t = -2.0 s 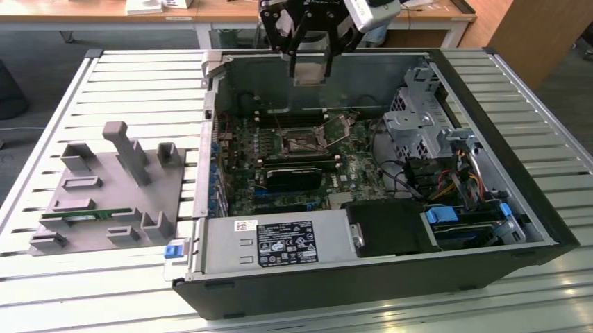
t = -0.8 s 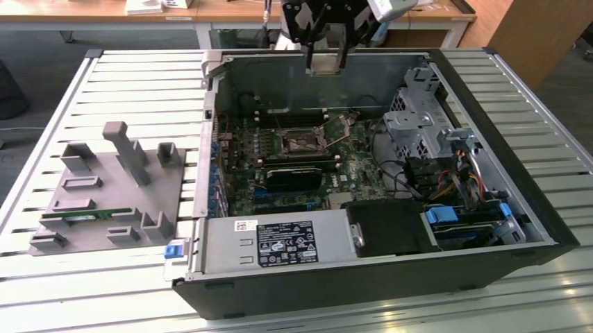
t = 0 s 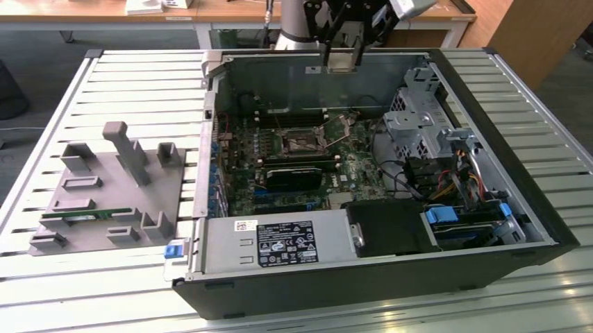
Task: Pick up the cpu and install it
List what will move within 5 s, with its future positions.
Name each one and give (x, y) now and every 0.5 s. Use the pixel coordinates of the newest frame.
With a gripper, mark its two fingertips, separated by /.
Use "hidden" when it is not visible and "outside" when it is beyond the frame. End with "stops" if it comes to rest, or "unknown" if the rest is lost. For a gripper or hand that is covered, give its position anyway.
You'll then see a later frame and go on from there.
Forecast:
silver CPU chip: (341, 63) (344, 63) (345, 63) (345, 64) (342, 67) (338, 71) (333, 75) (326, 78) (322, 80) (322, 83) (322, 85)
gripper: (351, 68)/(324, 68) (354, 68)/(328, 68) (356, 70)/(329, 69) (356, 71)/(329, 68) (353, 73)/(326, 70) (350, 78)/(324, 74) (345, 82)/(319, 78) (339, 84)/(313, 81) (335, 87)/(309, 83) (335, 89)/(309, 85) (335, 92)/(309, 88)

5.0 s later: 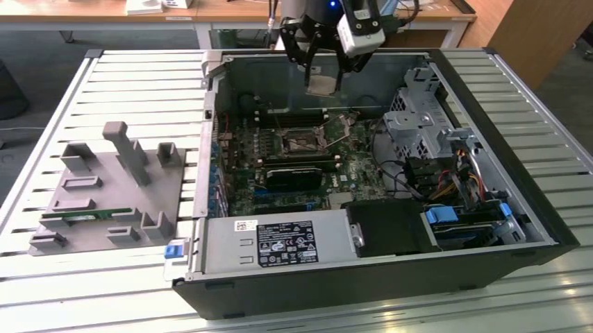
silver CPU chip: (322, 85) (321, 89) (320, 92) (319, 95) (318, 98) (317, 100) (315, 102) (314, 104) (312, 106) (311, 108) (310, 111)
gripper: (335, 92)/(309, 88) (334, 96)/(309, 91) (334, 100)/(309, 94) (333, 103)/(309, 96) (333, 106)/(310, 98) (332, 108)/(309, 99) (325, 110)/(303, 101) (324, 112)/(303, 102) (323, 114)/(303, 104) (323, 117)/(304, 106) (322, 121)/(305, 108)

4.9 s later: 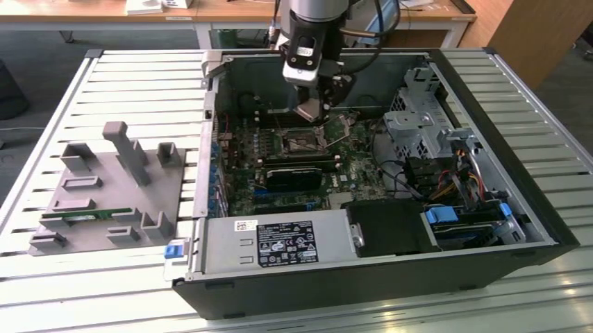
silver CPU chip: (310, 110) (310, 114) (309, 116) (309, 119) (309, 122) (309, 124) stops
gripper: (322, 120)/(305, 108) (322, 124)/(305, 110) (321, 127)/(306, 113) (320, 130)/(307, 116) (319, 133)/(307, 119) (318, 136)/(308, 121) (317, 138)/(308, 123) stops

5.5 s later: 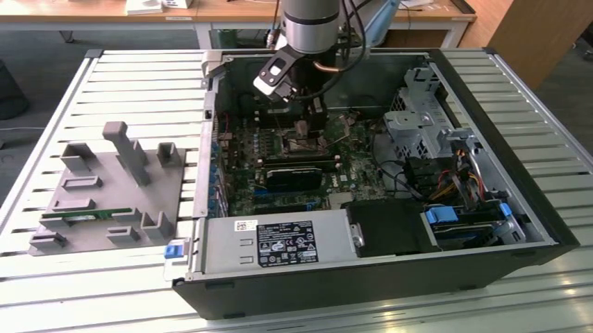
silver CPU chip: (308, 128) (307, 129) (306, 130) (304, 131) (303, 133) (302, 135) stops
gripper: (312, 141)/(308, 125) (311, 142)/(307, 126) (309, 143)/(305, 128) (308, 145)/(304, 129) (306, 146)/(303, 131) (305, 147)/(302, 132) stops

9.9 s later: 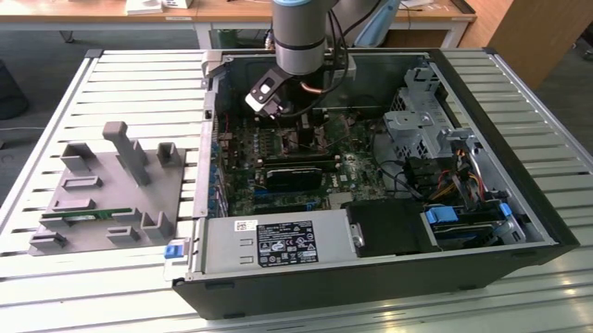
gripper: (303, 152)/(301, 137) (303, 153)/(301, 137) (303, 153)/(301, 137) (303, 153)/(301, 137) (304, 154)/(301, 136) (304, 152)/(301, 133) (304, 150)/(301, 133) (303, 145)/(302, 136) (303, 141)/(303, 139) stops

